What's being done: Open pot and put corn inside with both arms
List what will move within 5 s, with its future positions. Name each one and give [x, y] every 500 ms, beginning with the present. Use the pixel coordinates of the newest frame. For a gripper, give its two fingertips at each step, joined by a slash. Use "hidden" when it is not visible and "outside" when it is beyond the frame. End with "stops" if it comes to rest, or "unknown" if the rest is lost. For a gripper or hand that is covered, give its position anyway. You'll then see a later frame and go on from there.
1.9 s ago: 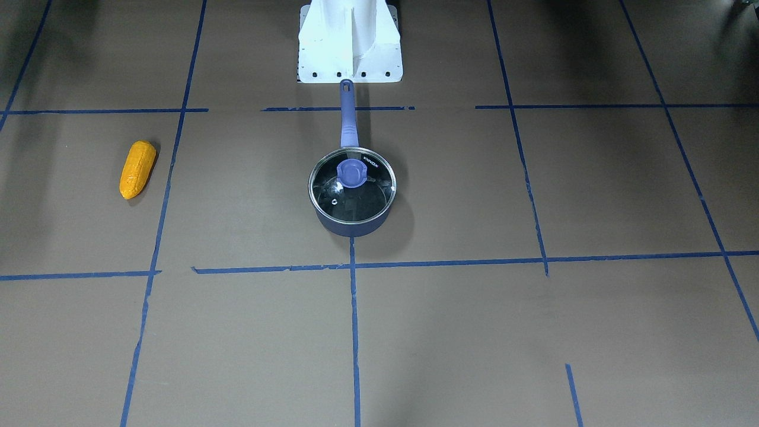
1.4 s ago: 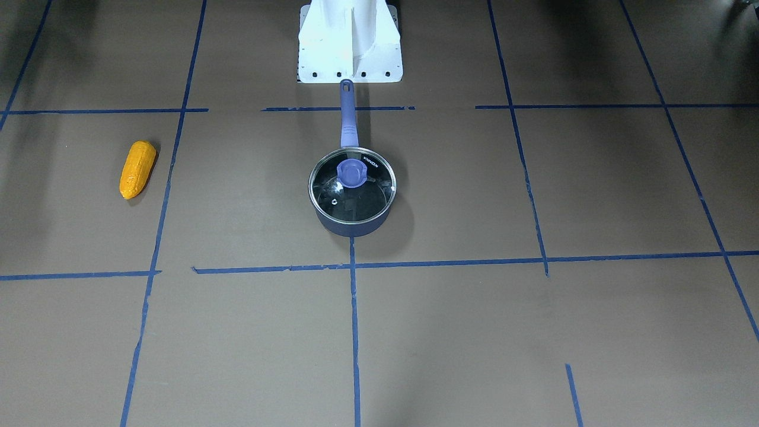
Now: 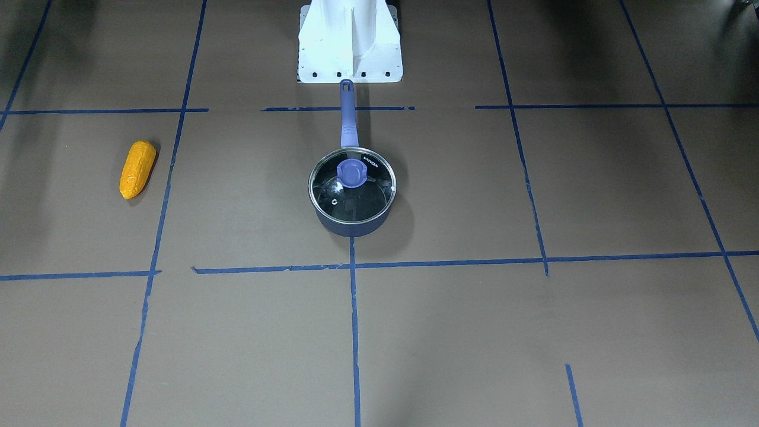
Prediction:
glass lid with blue knob: [352, 185] [352, 185] [352, 185] [352, 185] [352, 185] [352, 185] [352, 185] [352, 185] [350, 186] [353, 173] [397, 166]
robot's left gripper: outside outside/[719, 126] [670, 137]/[630, 127] [518, 132]/[476, 127] [421, 143]/[374, 144] [394, 168]/[347, 166] [379, 177]/[333, 175] [372, 180]/[328, 179] [364, 183]/[334, 182] [366, 166]/[336, 165] [439, 160]/[409, 155]

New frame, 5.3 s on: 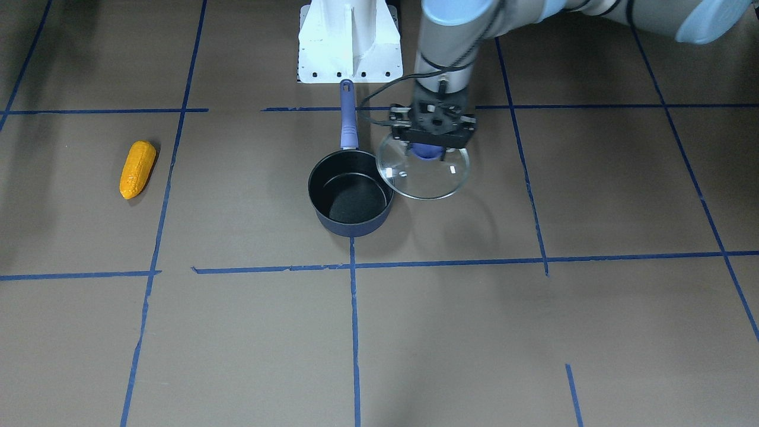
glass lid with blue knob: [423, 164] [464, 180] [480, 188] stops
yellow corn cob: [138, 170] [138, 170] [138, 170] [138, 170] [138, 170] [138, 170] [138, 170] [140, 170] [172, 170] [204, 171] [248, 175]
robot's left gripper: [468, 168]/[439, 163] [493, 183]/[466, 179] [496, 183]/[470, 180] [498, 184]/[471, 181] [525, 177]/[484, 172] [585, 152]/[543, 150] [600, 145]/[557, 145] stops
robot's right gripper: outside outside outside outside outside [59, 177]/[18, 180] [130, 171]/[92, 169] [147, 171]/[111, 169] [148, 175]/[130, 174] [207, 171]/[190, 173] [321, 168]/[303, 168]

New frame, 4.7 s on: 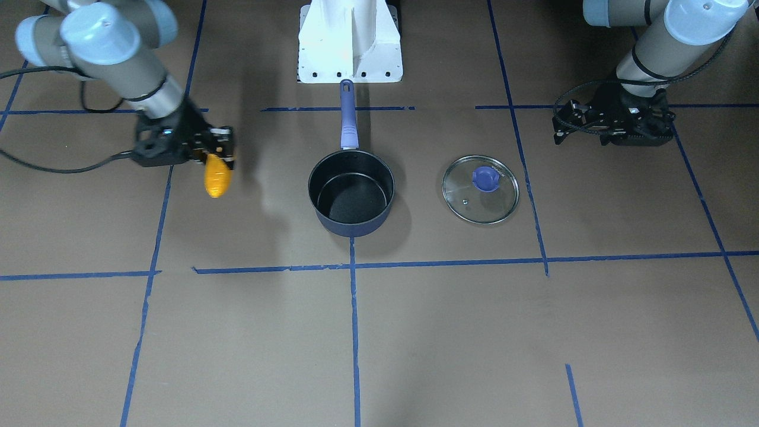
yellow corn cob: [217, 171] [270, 178] [324, 186] [350, 191] stops
robot's left gripper: [599, 142]/[557, 141] [600, 142]/[557, 141] [599, 141]/[557, 140] [601, 140]/[558, 140] [645, 139]/[601, 136] [751, 142]/[702, 134] outside outside outside outside outside
robot's right gripper: [256, 166]/[238, 167] [350, 174]/[332, 173] [363, 184]/[345, 182] [364, 185]/[337, 183] [265, 172]/[223, 169] [86, 172]/[41, 177] outside outside stops

